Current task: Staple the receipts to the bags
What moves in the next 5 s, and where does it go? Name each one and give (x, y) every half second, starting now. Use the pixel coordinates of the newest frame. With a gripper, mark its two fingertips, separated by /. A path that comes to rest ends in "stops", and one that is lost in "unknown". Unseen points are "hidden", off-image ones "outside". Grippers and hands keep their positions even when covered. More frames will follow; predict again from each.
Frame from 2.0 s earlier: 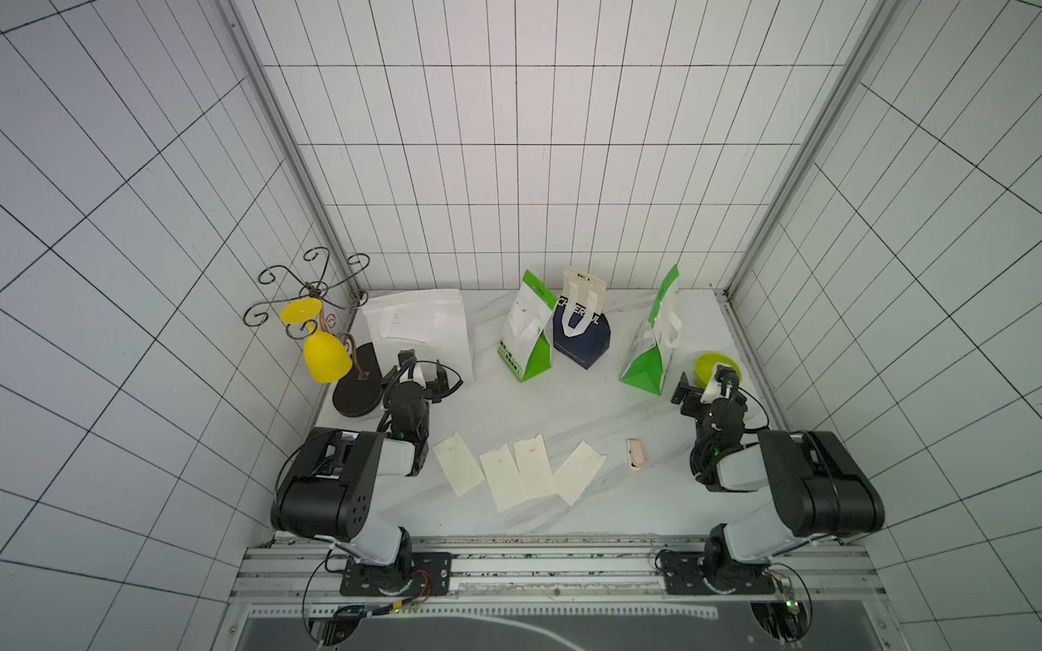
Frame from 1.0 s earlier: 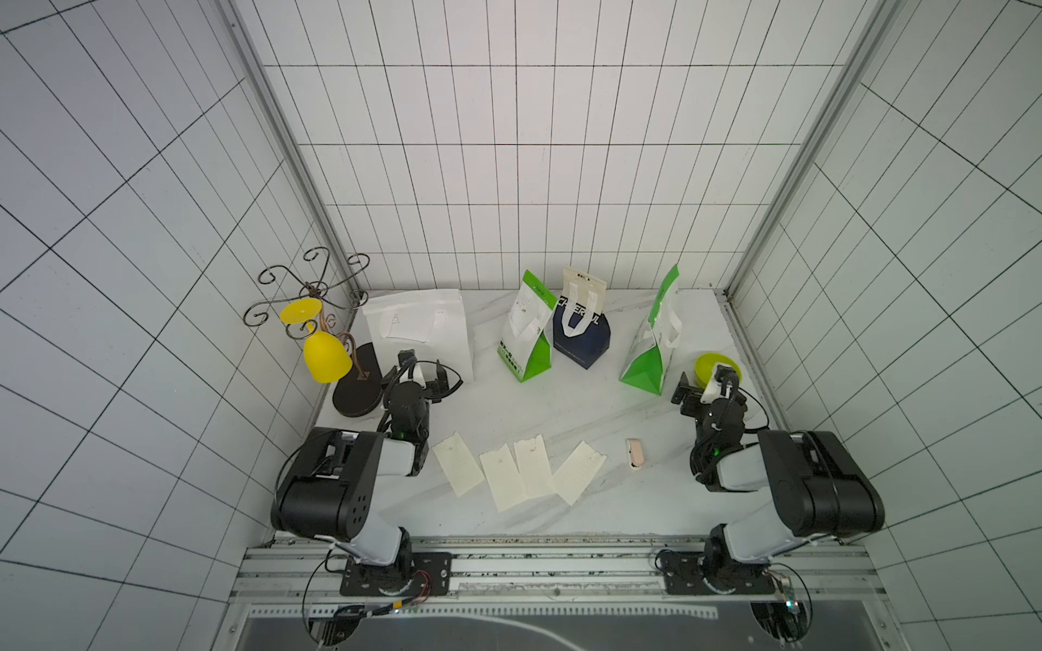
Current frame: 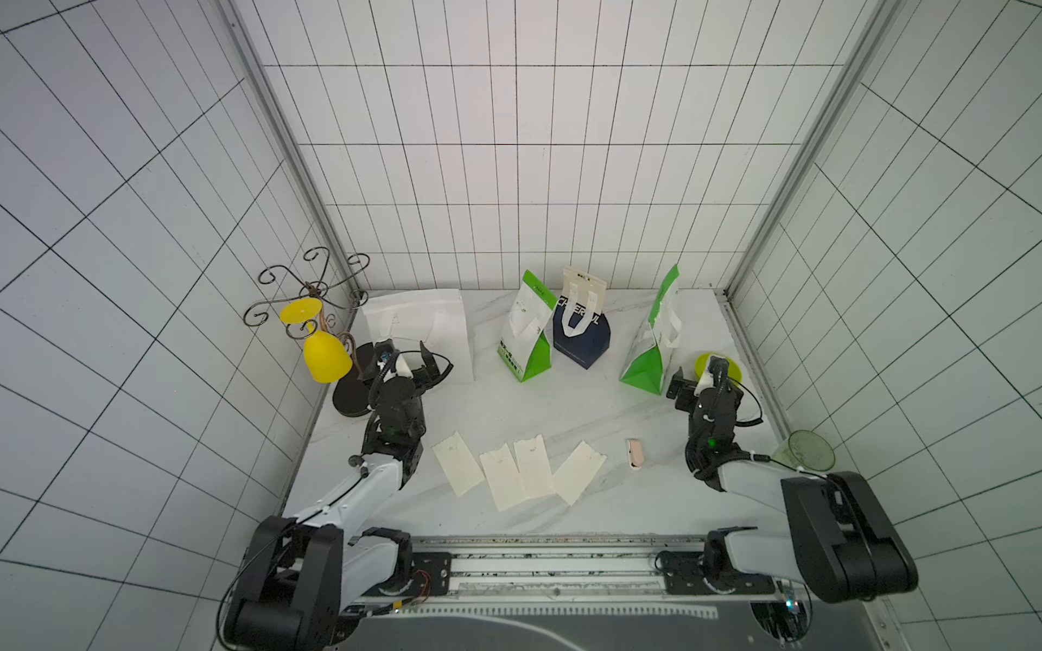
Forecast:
white paper bag: (422, 337) (422, 337) (422, 337) (422, 337) (422, 338) (422, 339) (430, 343) (457, 360) (492, 382) (529, 373) (537, 378)
robot's left gripper: (377, 358)/(419, 345) (366, 351)/(391, 321) (385, 318)/(408, 293) (378, 324)/(406, 298) (385, 324)/(413, 299) (395, 324)/(423, 301) (396, 323)/(426, 301) (397, 314)/(426, 293) (404, 309)/(432, 290) (418, 309)/(448, 294) (439, 316)/(470, 304)
robot's right gripper: (681, 370)/(724, 380) (690, 359)/(723, 383) (584, 349)/(613, 343) (479, 329)/(496, 314) (449, 308)/(468, 294) (444, 306)/(458, 295) (451, 307)/(451, 306) (486, 320)/(486, 320) (536, 338)/(537, 338) (564, 338)/(564, 337) (576, 339)/(587, 324)

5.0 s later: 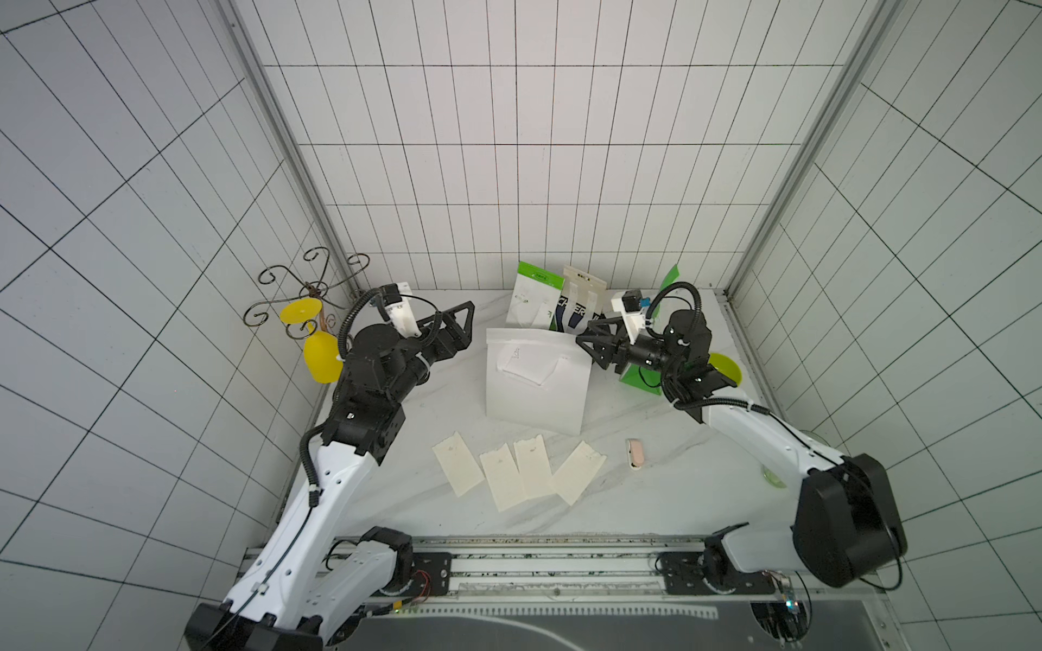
cream paper receipt: (578, 472) (578, 472) (578, 472) (577, 472) (576, 474) (576, 474) (576, 474) (576, 474) (575, 474) (573, 470) (570, 444)
robot's left gripper: (439, 316)/(470, 304) (432, 339)/(463, 329) (430, 344)/(462, 335) (431, 346)/(463, 336) (436, 347)/(468, 338) (447, 357)/(477, 350) (438, 358)/(471, 352) (443, 360)/(476, 356) (444, 360)/(477, 357) (446, 361)/(479, 358) (467, 326)/(497, 323)
robot's right gripper: (576, 339)/(587, 324) (560, 415)/(573, 402) (533, 458)/(548, 448) (532, 451)/(545, 443) (534, 447)/(534, 446) (527, 437)/(537, 430) (567, 436)/(583, 433) (595, 458)/(613, 461) (589, 457)/(603, 462) (590, 447)/(591, 447) (579, 426)/(579, 425)

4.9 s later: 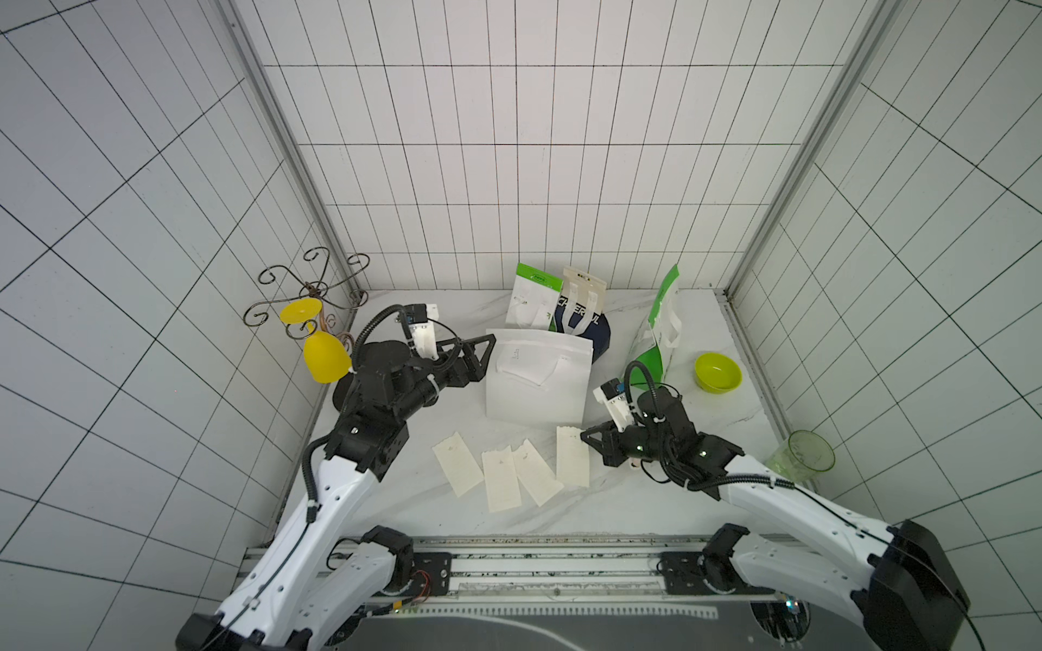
cream paper receipt: (573, 457) (557, 391) (565, 385) (565, 376) (562, 369) stops
robot's left gripper: (460, 342)/(492, 339) (494, 301)/(519, 298) (504, 334)/(525, 328) (504, 303)/(531, 308) (536, 304)/(555, 318) (541, 323)/(556, 336) (544, 328)/(554, 338) (546, 331)/(556, 342) (547, 332)/(555, 342) (549, 336)/(554, 342) (552, 339)/(553, 340)
robot's right gripper: (581, 437)/(582, 436) (565, 376)/(566, 376) (575, 370)/(575, 370) (573, 354)/(573, 353) (570, 346)/(571, 345) (570, 348)/(570, 347) (569, 345)/(569, 344) (569, 340)/(570, 340) stops

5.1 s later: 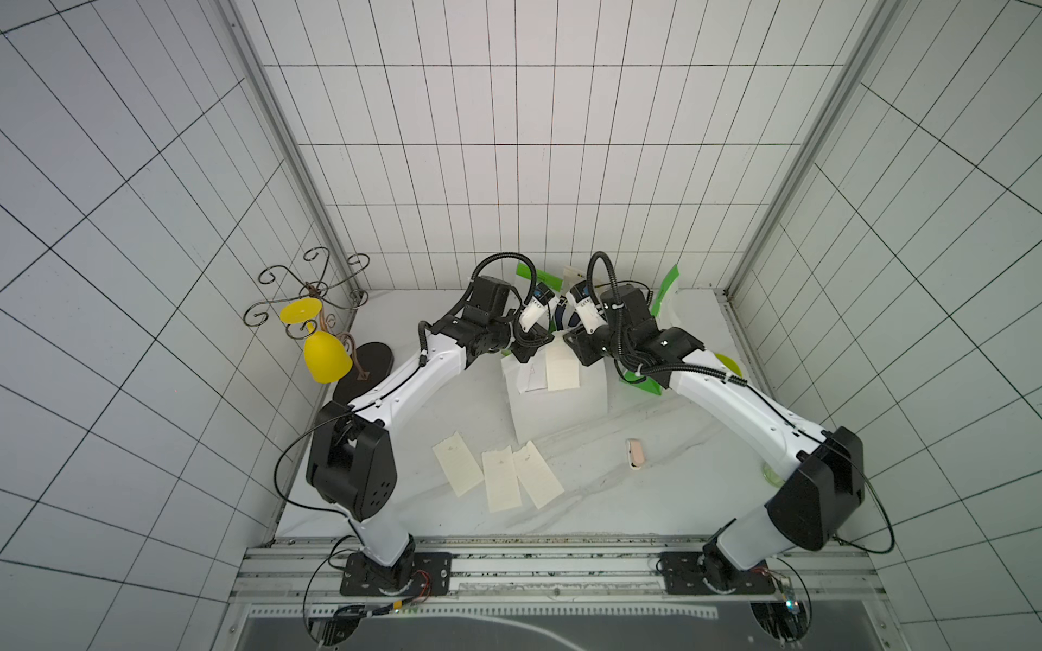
small pink stapler: (635, 452) (635, 452) (635, 452) (635, 452) (634, 451) (623, 413) (612, 348) (593, 324) (576, 331) stops
robot's right gripper: (564, 339)/(576, 332) (611, 341)/(635, 338) (625, 415)/(649, 418) (624, 443)/(646, 447) (627, 447)/(638, 449) (624, 409)/(633, 410) (601, 324)/(610, 321) (587, 316)/(596, 313) (568, 327)/(576, 323) stops

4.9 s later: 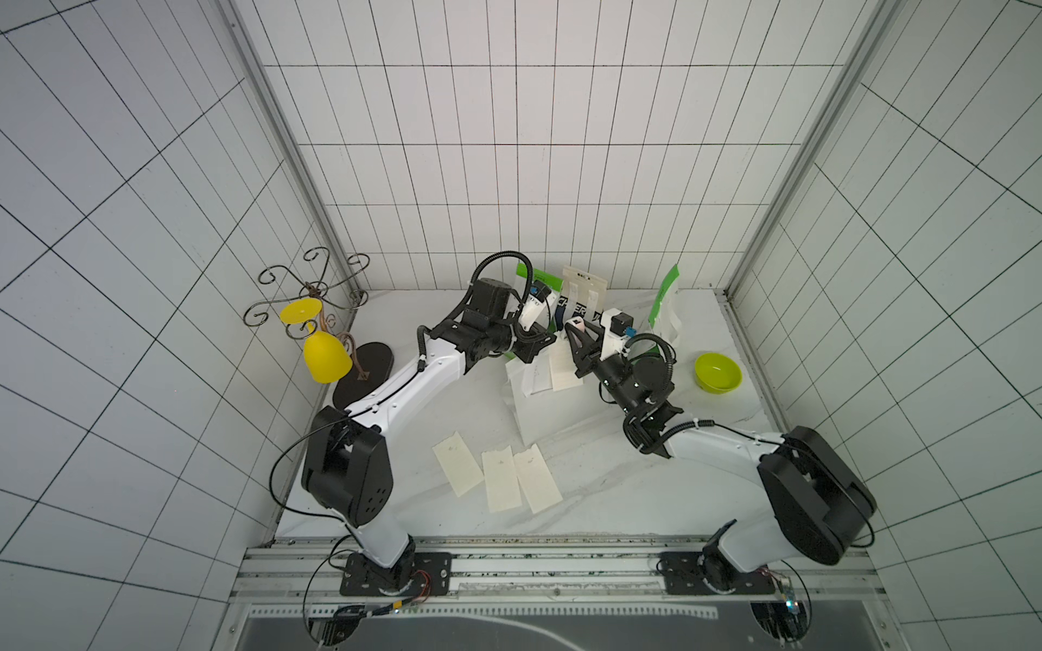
small pink stapler: (576, 327) (570, 316) (568, 319) (567, 323) (567, 328) (565, 333) (565, 336) (566, 341) (564, 343) stops
robot's right gripper: (568, 324)/(577, 320) (564, 311)/(573, 307) (562, 314)/(570, 311) (561, 320)/(570, 317) (562, 323)/(571, 321) (559, 328)/(572, 324) (561, 328)/(581, 322) (589, 320)/(612, 313) (595, 308)/(616, 295) (578, 334)/(592, 310) (564, 356)/(572, 329)

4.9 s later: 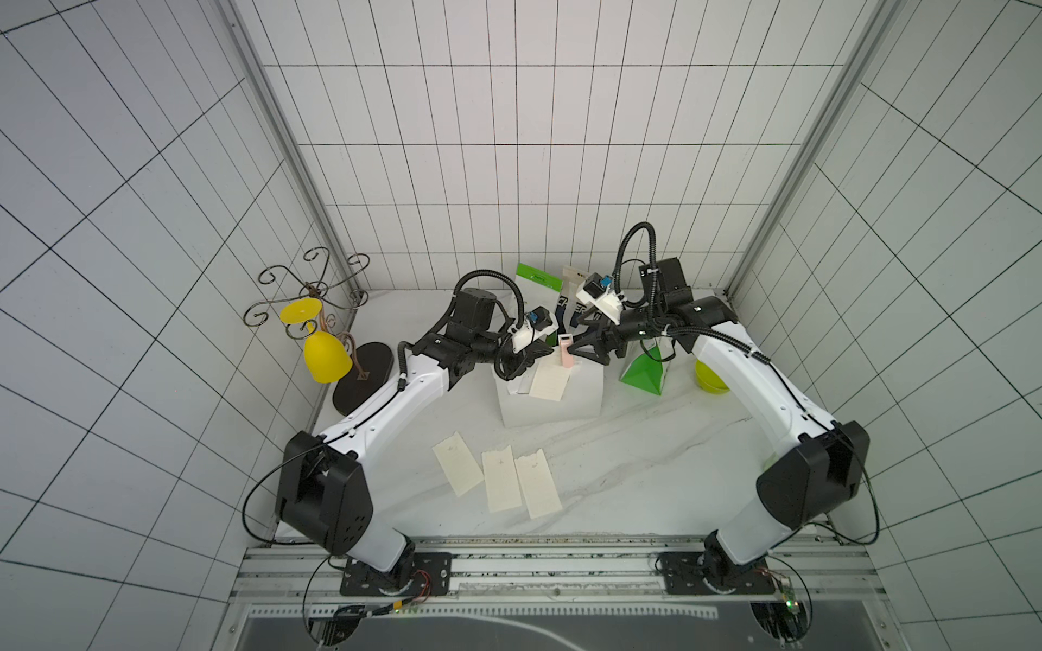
robot's right gripper: (568, 349)/(577, 322) (562, 362)/(567, 335) (558, 363)/(563, 339) (556, 364)/(560, 336) (559, 356)/(563, 321) (555, 372)/(557, 339) (556, 369)/(557, 353) (555, 365)/(558, 342) (571, 337)/(586, 309) (560, 329)/(580, 314) (555, 331)/(564, 324)

